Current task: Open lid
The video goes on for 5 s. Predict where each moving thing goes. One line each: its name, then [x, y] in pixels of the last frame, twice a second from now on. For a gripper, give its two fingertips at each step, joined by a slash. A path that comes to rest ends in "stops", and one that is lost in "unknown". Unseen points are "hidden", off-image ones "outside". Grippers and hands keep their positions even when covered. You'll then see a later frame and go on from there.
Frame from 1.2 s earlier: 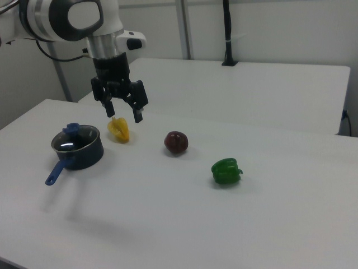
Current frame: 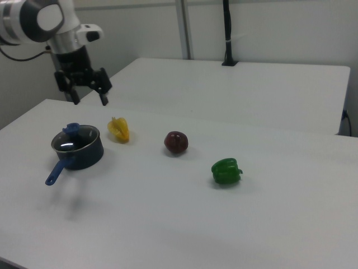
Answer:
gripper: [105, 104]/[79, 103] [79, 109]/[54, 109] [84, 120]/[61, 118] [76, 128]/[55, 125] [83, 129]/[62, 128] [83, 129]/[63, 127] [82, 126]/[62, 125] [82, 129]/[62, 129] [78, 130]/[61, 129] [78, 131]/[63, 129] [78, 131]/[65, 129]

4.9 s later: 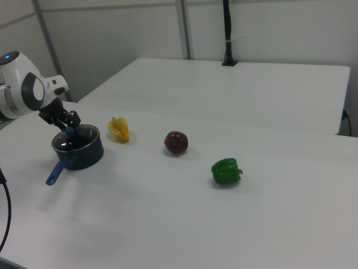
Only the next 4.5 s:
glass lid with blue knob: [76, 138] [75, 135] [96, 143] [125, 156] [154, 168] [158, 173] [161, 177] stops
gripper: [78, 131]/[65, 130] [77, 128]/[64, 127] [80, 118]/[68, 117] [122, 127]/[111, 124] [157, 161]/[145, 157] [163, 171]/[151, 165] [167, 169]/[149, 161] [166, 148]/[148, 142] [134, 122]/[114, 119] [115, 119]/[92, 115]

